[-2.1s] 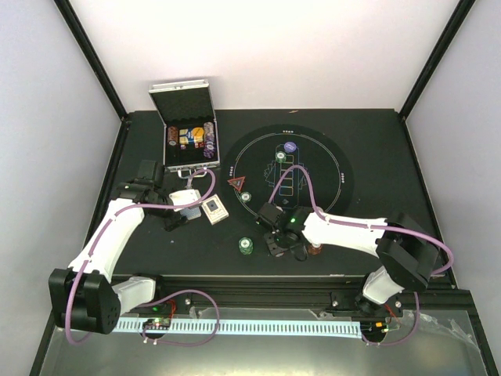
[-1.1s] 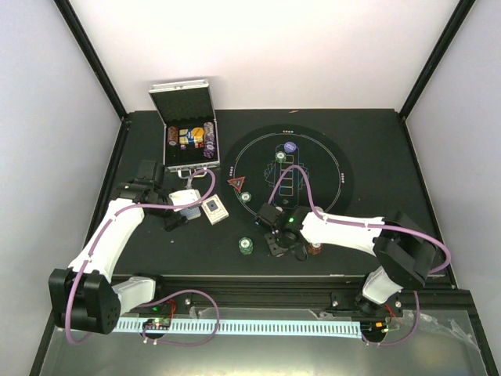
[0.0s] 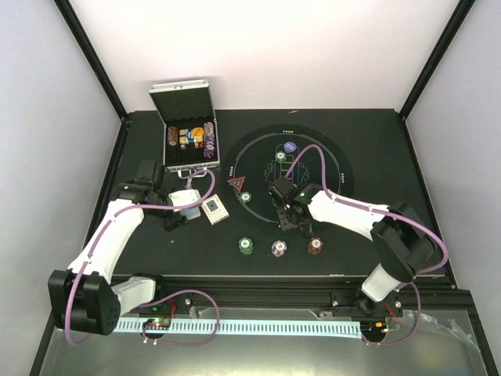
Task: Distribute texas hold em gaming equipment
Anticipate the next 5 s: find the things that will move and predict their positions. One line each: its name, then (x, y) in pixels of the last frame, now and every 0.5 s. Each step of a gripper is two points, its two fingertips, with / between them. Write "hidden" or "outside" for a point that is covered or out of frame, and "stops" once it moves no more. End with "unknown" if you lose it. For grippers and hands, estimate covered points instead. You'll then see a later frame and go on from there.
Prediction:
green poker chips: (246, 245) (246, 245) (246, 245) (246, 245) (246, 245) hidden hidden hidden hidden hidden (301, 204)
right gripper: (288, 229)/(291, 218) (294, 228)/(298, 217) (289, 232)/(292, 220) (263, 244)/(268, 231) (243, 254)/(248, 240) (243, 251)/(249, 240) (247, 246)/(252, 235) (283, 224)/(287, 213) (298, 211)/(301, 200) (298, 209)/(301, 198) (299, 207)/(302, 194)

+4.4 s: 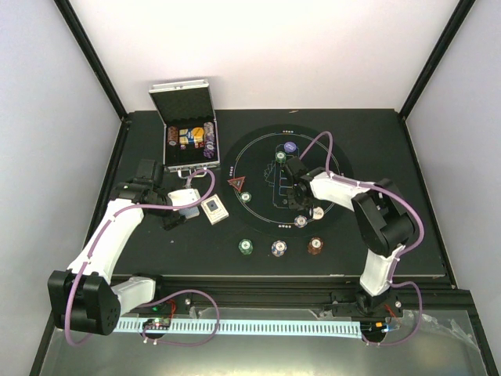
blue and white poker chips: (279, 248) (279, 248) (279, 248) hidden hidden hidden hidden hidden hidden (251, 180) (251, 180)
right gripper: (298, 209)/(301, 198) (299, 207)/(302, 195) (284, 228)/(288, 215) (274, 249)/(279, 236) (276, 254)/(280, 242) (275, 251)/(279, 240) (270, 238)/(274, 227) (257, 191)/(259, 180) (253, 186)/(255, 174) (250, 181)/(252, 168) (265, 231)/(269, 219)

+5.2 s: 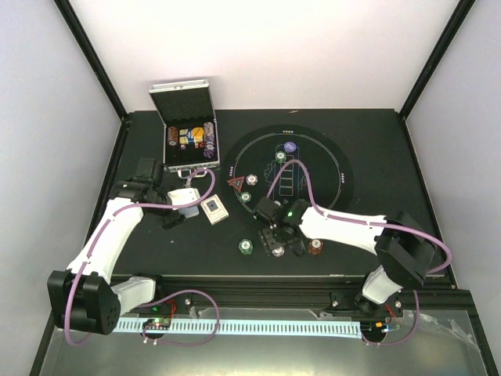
blue and white poker chips: (278, 250) hidden hidden hidden hidden hidden hidden hidden hidden hidden (292, 154)
right gripper: (271, 251)/(276, 238) (274, 255)/(279, 243) (276, 255)/(279, 244) (275, 251)/(279, 240) (280, 205)/(282, 194) (293, 153)/(295, 142) (293, 160)/(295, 149) (291, 158)/(293, 147) (292, 157)/(293, 146) (295, 165)/(296, 153) (301, 181)/(302, 168)

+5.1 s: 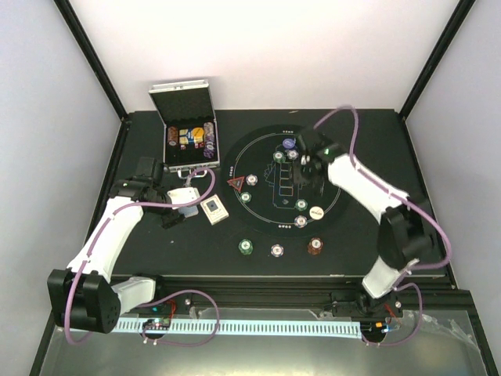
red poker chips: (315, 244) (315, 244) hidden hidden hidden hidden hidden (251, 208) stops
right gripper: (302, 184)/(304, 171) (309, 245)/(312, 231) (312, 249)/(314, 237) (313, 248)/(315, 237) (303, 232)/(305, 221) (265, 208)/(268, 197) (256, 210)/(259, 199) (251, 212)/(254, 201) (271, 217)/(274, 204) (308, 245)/(311, 232) (312, 251)/(315, 239)

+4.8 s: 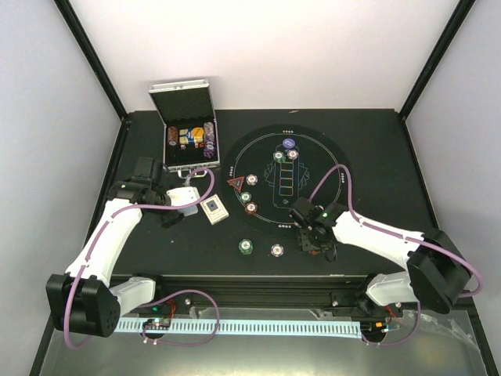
red poker chips: (316, 246) hidden hidden hidden hidden (308, 150) stops
right gripper: (312, 251)/(315, 238) (313, 252)/(315, 241) (311, 249)/(314, 238) (310, 194)/(311, 183) (309, 161)/(310, 150) (307, 152)/(308, 141) (312, 150)/(314, 137) (307, 212)/(309, 199) (312, 255)/(314, 242) stops

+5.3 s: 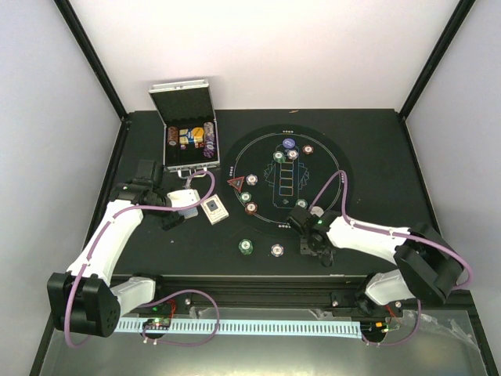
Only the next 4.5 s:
right gripper: (312, 254)/(314, 243) (316, 230)/(319, 219) (319, 207)/(322, 196) (321, 199)/(323, 188) (322, 201)/(325, 190) (315, 191)/(318, 178) (244, 205)/(245, 196) (206, 214)/(205, 208) (198, 215)/(197, 210) (196, 215)/(195, 211)

